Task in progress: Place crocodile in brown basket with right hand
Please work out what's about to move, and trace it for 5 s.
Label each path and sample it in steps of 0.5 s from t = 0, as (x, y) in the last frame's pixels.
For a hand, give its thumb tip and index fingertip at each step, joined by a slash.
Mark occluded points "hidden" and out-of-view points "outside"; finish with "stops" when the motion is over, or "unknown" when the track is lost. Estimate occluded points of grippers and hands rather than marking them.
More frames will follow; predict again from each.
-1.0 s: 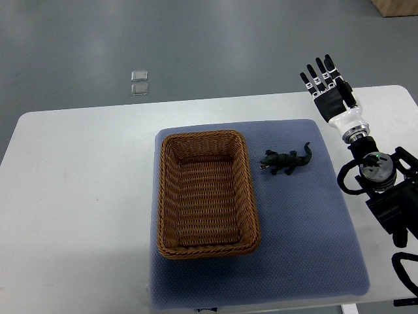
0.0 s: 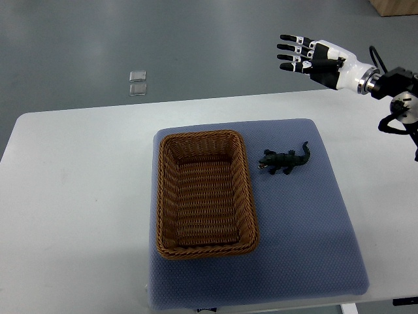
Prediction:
dark toy crocodile: (286, 160) (286, 160) (286, 160) (286, 160) (286, 161) (288, 163) (292, 153) (296, 133) (272, 105) (196, 149) (192, 182)
five-fingered robot hand: (304, 64)/(281, 37) (276, 109)/(254, 72) (289, 144)/(257, 115) (297, 163)/(266, 136) (298, 172)/(270, 150) (296, 171)/(274, 156) (298, 157)/(279, 145) (304, 138)/(285, 125) (286, 108)/(259, 96) (208, 151)/(183, 140) (202, 183)/(178, 172)

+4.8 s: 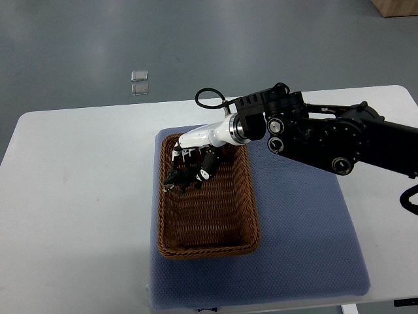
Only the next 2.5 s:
dark toy crocodile: (189, 177) (197, 190) (203, 194) stops
five-fingered robot hand: (199, 178)/(175, 167) (206, 192)/(183, 181) (221, 186)/(191, 172) (230, 104)/(217, 73) (281, 83)/(271, 53) (342, 82)/(330, 56)

